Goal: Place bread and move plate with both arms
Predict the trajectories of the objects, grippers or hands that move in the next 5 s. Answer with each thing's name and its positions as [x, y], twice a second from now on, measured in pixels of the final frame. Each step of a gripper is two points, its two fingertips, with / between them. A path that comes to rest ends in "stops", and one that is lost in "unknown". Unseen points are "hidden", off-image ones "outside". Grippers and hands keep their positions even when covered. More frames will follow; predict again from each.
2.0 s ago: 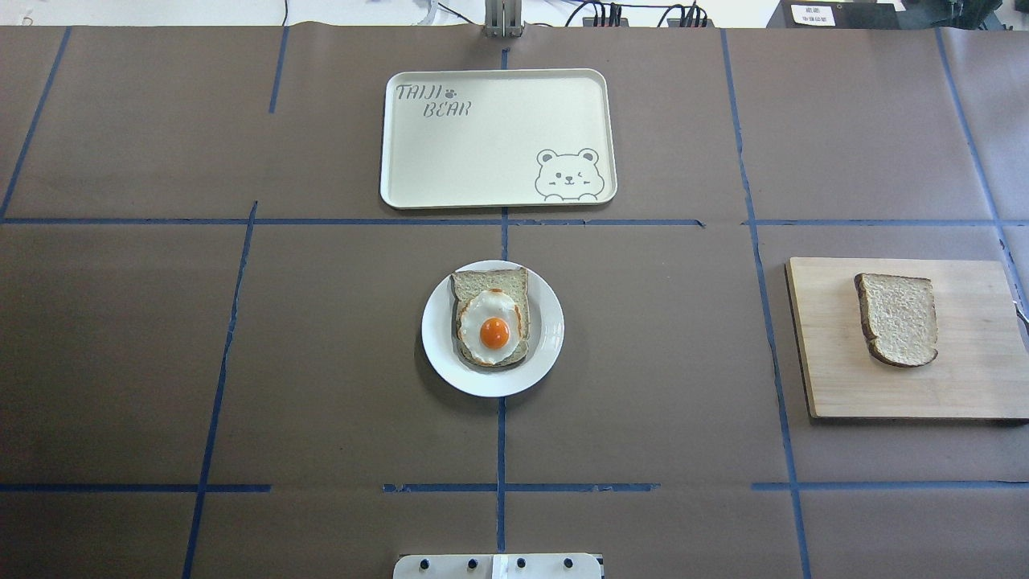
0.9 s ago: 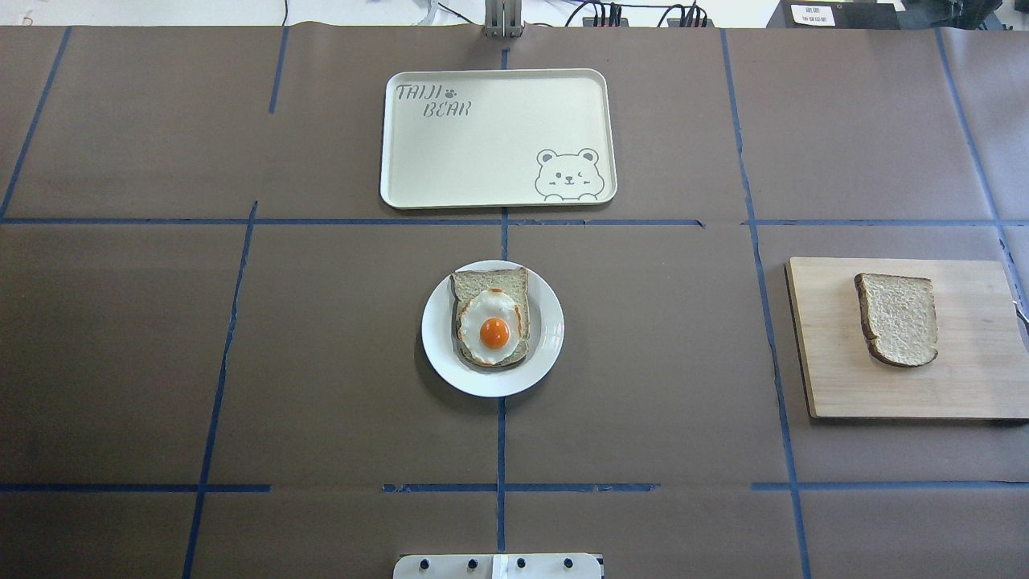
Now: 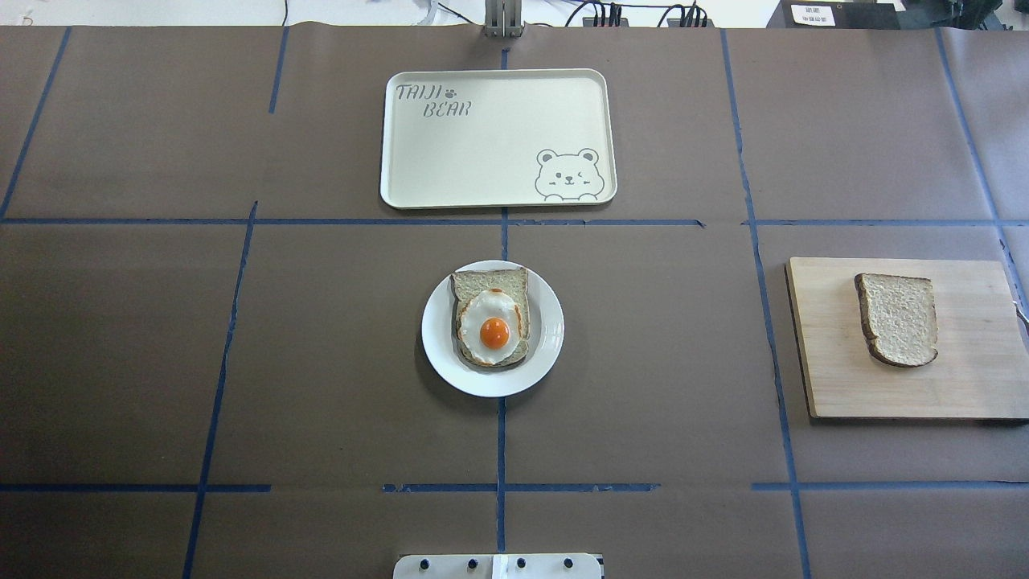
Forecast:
robot's right gripper: outside [1016, 220]/outside [960, 263]/[1015, 270] [926, 299]/[980, 304] [917, 313]/[968, 317] [911, 311]/[962, 314] [909, 314]/[960, 316] [909, 316]/[958, 318] [916, 318]/[942, 320] [927, 320]/[931, 320] [928, 311]/[932, 311]

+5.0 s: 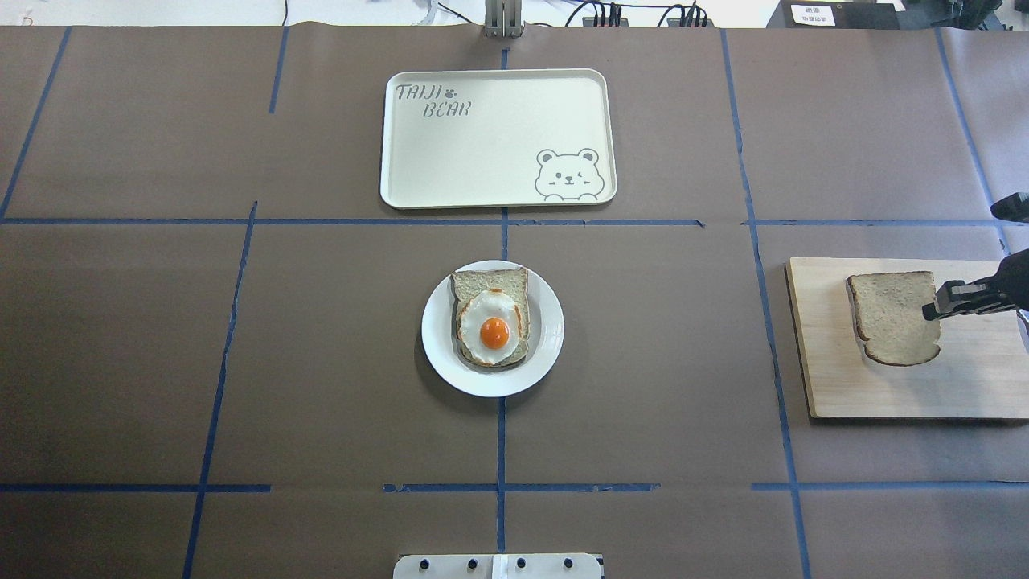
plain bread slice: [894, 317] [888, 272] [770, 279] [633, 294] [500, 309] [496, 319] [491, 316] stops
robot's left gripper: outside outside outside outside outside outside outside outside outside outside [38, 208]/[92, 201]
robot's right gripper: [928, 313]/[931, 313] [932, 271]/[934, 272] [801, 187]/[803, 188] [596, 225]/[599, 226] [531, 304]/[534, 305] [527, 320]/[530, 320] [524, 314]/[527, 315] [510, 308]/[527, 311] [508, 280]/[558, 292] [569, 218]/[624, 233] [654, 195]/[719, 195]

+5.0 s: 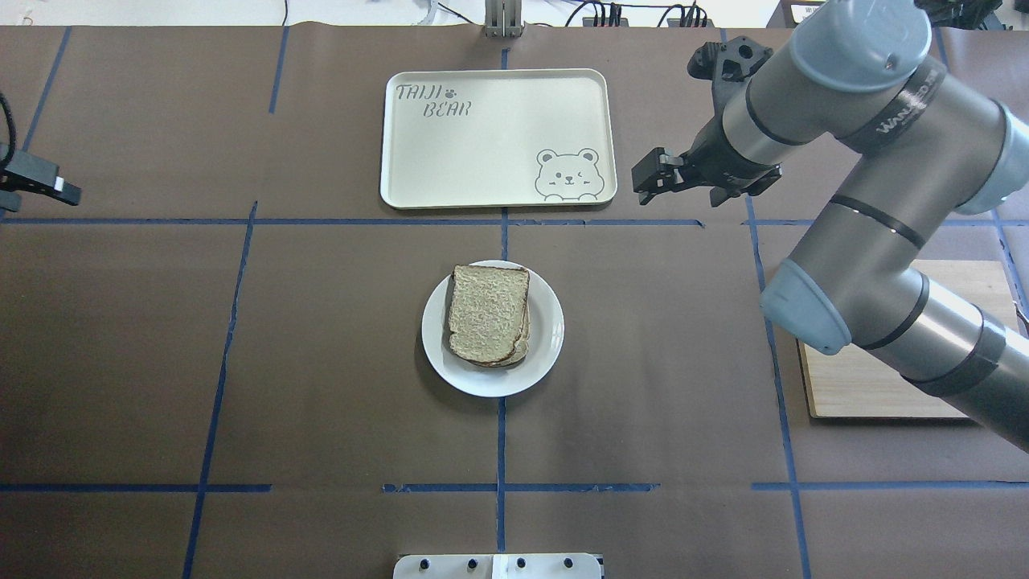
plain bread slice: [487, 314] [487, 314] [487, 314] [487, 314] [487, 314] [487, 314] [491, 314] [498, 312] [507, 308] [521, 300] [540, 285]
white round plate: [492, 328] [492, 328] [492, 328] [492, 328] [492, 328] [492, 328] [495, 328] [501, 327] [510, 325] [521, 318] [534, 306]
bread slice with fried egg: [490, 318] [490, 318] [490, 318] [490, 318] [490, 318] [490, 318] [492, 318] [498, 318] [506, 314] [517, 307] [531, 295]
robot's left gripper: [28, 207]/[83, 200] [170, 215]/[220, 200] [295, 269]/[340, 248] [399, 311]/[431, 295] [417, 325]/[446, 311] [425, 329]/[448, 319] [431, 332]/[453, 322] [439, 337]/[459, 328] [453, 332]/[461, 329] [471, 322]/[476, 320] [485, 302]/[488, 300]
robot's right gripper: [648, 197]/[713, 198] [757, 173]/[823, 161] [839, 166]/[905, 153] [850, 166]/[914, 156] [850, 165]/[913, 155] [850, 164]/[913, 154] [849, 163]/[913, 153] [853, 160]/[917, 151] [857, 159]/[921, 150] stops

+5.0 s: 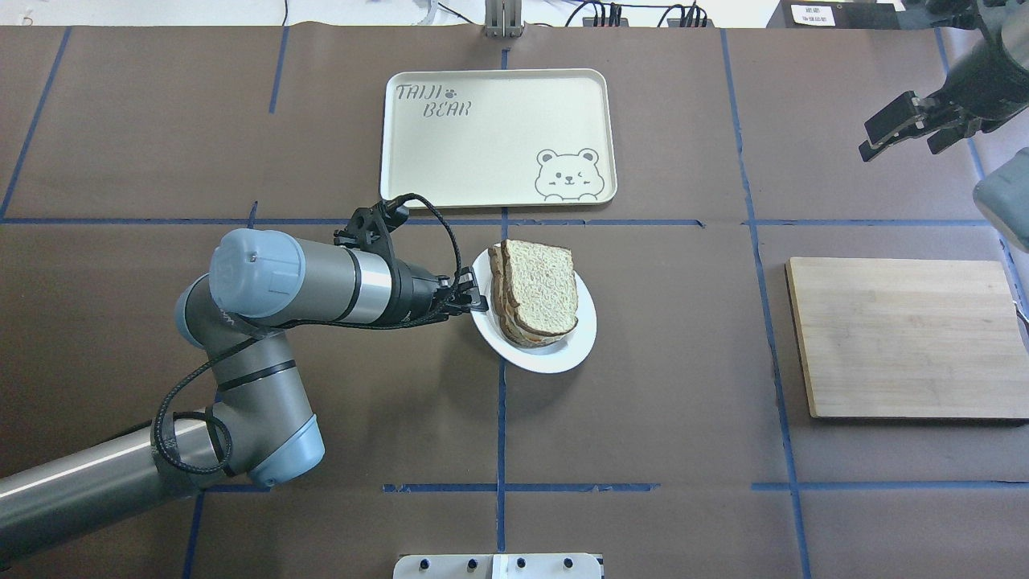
plain bread slice: [540, 288] [537, 233] [529, 175] [509, 107] [497, 104] [492, 110] stops
white round plate: [534, 309] [537, 257] [533, 200] [512, 131] [501, 125] [497, 130] [491, 130] stops
bread slice with fried egg: [531, 298] [532, 247] [526, 191] [506, 123] [493, 118] [489, 123] stops
robot's left gripper: [485, 303]/[487, 302] [490, 270]/[492, 269] [488, 217]/[488, 215] [475, 149]/[475, 147] [461, 143]/[462, 141] [461, 149]/[463, 145] [413, 139]/[441, 101] [298, 109]/[334, 69] [112, 63]/[155, 36] outside outside
robot's right gripper: [865, 156]/[928, 148] [868, 154]/[932, 147] [872, 150]/[937, 143] [875, 141]/[940, 134] [874, 137]/[939, 130] [875, 135]/[941, 127] [877, 134]/[943, 127] [884, 140]/[950, 134] [916, 142]/[986, 133] [976, 153]/outside outside

